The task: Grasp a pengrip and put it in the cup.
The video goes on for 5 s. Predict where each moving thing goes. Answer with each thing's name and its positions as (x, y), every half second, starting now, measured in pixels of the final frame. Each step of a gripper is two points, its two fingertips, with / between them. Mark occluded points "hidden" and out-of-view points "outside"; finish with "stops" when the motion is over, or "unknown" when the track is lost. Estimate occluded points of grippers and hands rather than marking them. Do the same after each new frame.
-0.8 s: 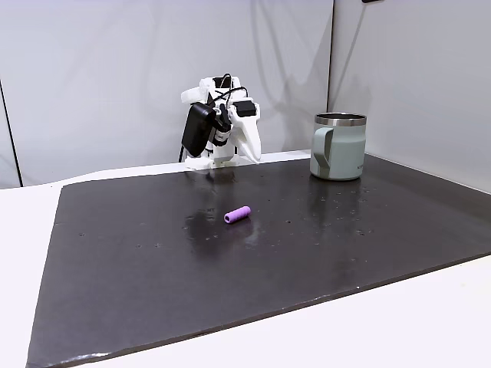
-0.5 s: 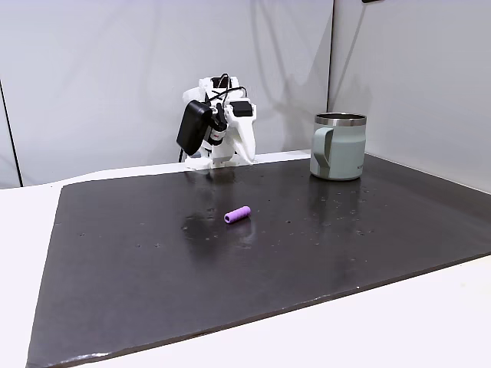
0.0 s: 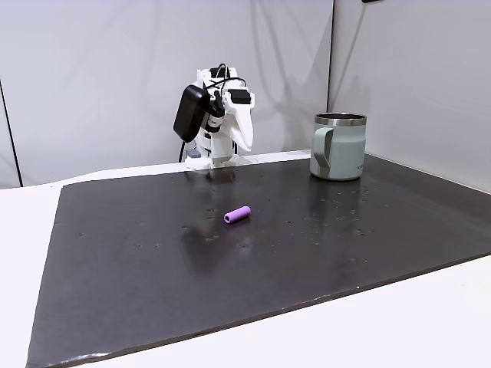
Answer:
purple pen grip: (237, 215) (237, 215) (237, 215) (237, 215) (237, 215) (229, 211) (260, 171) (300, 122) (328, 91) (336, 89) hidden
white robot gripper: (249, 151)/(250, 147) (236, 113)/(238, 108) (230, 151)/(240, 152) (225, 190)/(242, 196) (228, 209)/(246, 216) (227, 210)/(235, 214) (258, 172)/(265, 173) (298, 124)/(305, 123) (325, 95)/(333, 92) (333, 94)/(344, 88) (333, 94)/(360, 84)

